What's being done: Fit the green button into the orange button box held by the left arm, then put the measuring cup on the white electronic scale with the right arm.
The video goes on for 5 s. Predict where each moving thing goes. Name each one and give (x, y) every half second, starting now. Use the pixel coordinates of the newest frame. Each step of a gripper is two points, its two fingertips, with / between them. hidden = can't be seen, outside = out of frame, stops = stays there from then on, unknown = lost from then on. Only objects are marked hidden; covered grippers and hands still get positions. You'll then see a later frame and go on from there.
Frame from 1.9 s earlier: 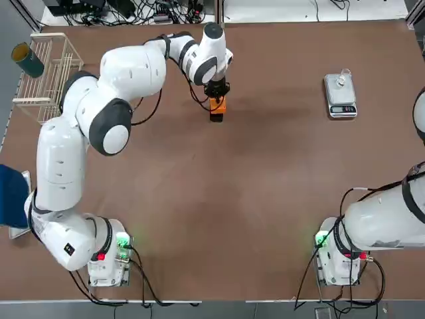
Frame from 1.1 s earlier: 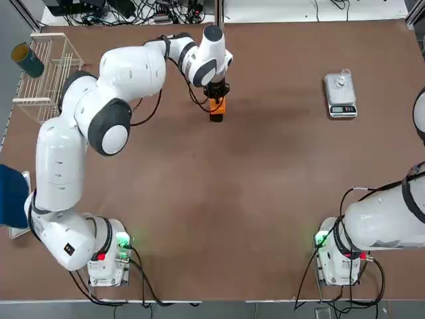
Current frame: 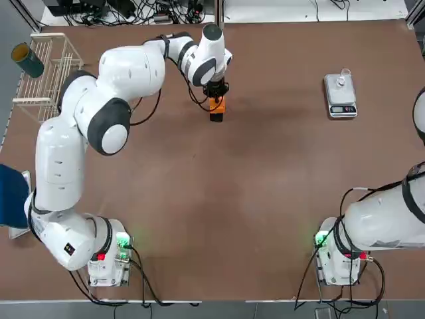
left gripper: (216, 102)/(218, 102) (215, 102)/(218, 102) (215, 101)/(218, 101) (215, 101)/(218, 101) (215, 101)/(218, 101) (214, 97)/(217, 97) (200, 72)/(203, 72) (166, 37)/(169, 37) (118, 25)/(120, 25) (68, 11)/(71, 11) (77, 10)/(80, 10)

